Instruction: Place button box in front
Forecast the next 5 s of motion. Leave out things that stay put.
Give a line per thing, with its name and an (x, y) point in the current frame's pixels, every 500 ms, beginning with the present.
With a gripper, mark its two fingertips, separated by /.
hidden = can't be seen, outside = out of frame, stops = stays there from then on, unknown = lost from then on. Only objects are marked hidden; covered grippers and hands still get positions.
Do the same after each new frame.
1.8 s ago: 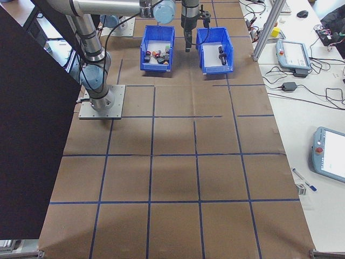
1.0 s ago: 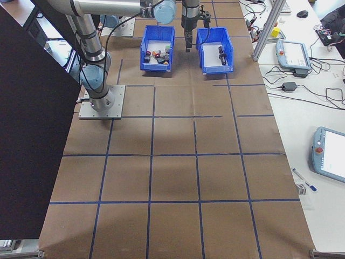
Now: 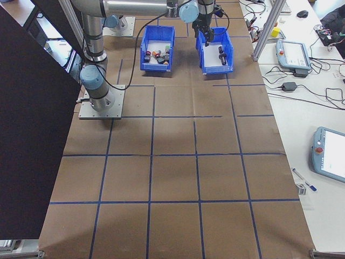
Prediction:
blue bin with colored buttons: (157, 48) (157, 48) (157, 48) (157, 48) (157, 48) (157, 48) (157, 48) (157, 48) (157, 48) (163, 45) (173, 41)
blue bin with black parts: (215, 50) (215, 50) (215, 50) (215, 50) (216, 49) (219, 47) (222, 45) (227, 53) (233, 64) (230, 72) (221, 79)
right gripper: (207, 45)/(197, 38) (209, 40)/(197, 36) (211, 36)/(196, 34) (210, 37)/(195, 37) (209, 40)/(195, 40) (209, 38)/(200, 38) (209, 35)/(205, 35) (212, 44)/(209, 44) (216, 54)/(213, 54) (213, 62)/(210, 62) (205, 68)/(202, 68)
left gripper: outside outside outside outside outside outside (151, 35)/(137, 35) (151, 37)/(138, 37) (150, 40)/(140, 40) (154, 38)/(146, 38) (162, 32)/(156, 32)

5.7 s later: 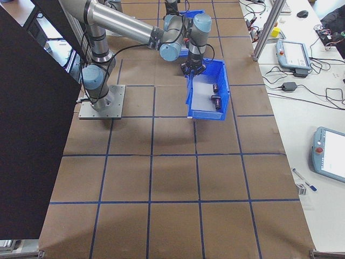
blue bin with colored buttons: (187, 33) (201, 39) (213, 44) (213, 47) (212, 50) stops
blue bin with black parts: (208, 90) (206, 90) (205, 90) (196, 89) (187, 88) (178, 85) (172, 81) (170, 76) (168, 67) (166, 60) (165, 59)
right gripper: (193, 77)/(190, 77) (191, 77)/(189, 77) (189, 76)/(187, 76) (181, 75)/(179, 75) (173, 73)/(171, 73) (165, 71)/(163, 71) (160, 68)/(157, 68) (158, 63)/(155, 63) (156, 55)/(153, 55) (154, 50)/(151, 50) (155, 49)/(149, 49)
left gripper: (174, 23)/(171, 23) (187, 28)/(184, 28) (199, 33)/(197, 33) (199, 37)/(197, 37) (199, 41)/(196, 41) (199, 42)/(196, 42) (202, 41)/(196, 41) (207, 39)/(195, 39) outside outside outside

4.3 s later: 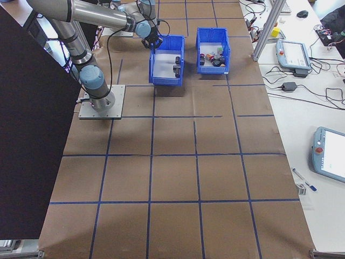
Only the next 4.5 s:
right gripper: (154, 50)/(151, 50) (155, 49)/(149, 49) (155, 48)/(147, 48) (160, 47)/(150, 46) (170, 45)/(157, 44) (178, 45)/(168, 46) (184, 49)/(181, 52) (186, 48)/(185, 53) (187, 47)/(186, 51) (188, 46)/(188, 51)

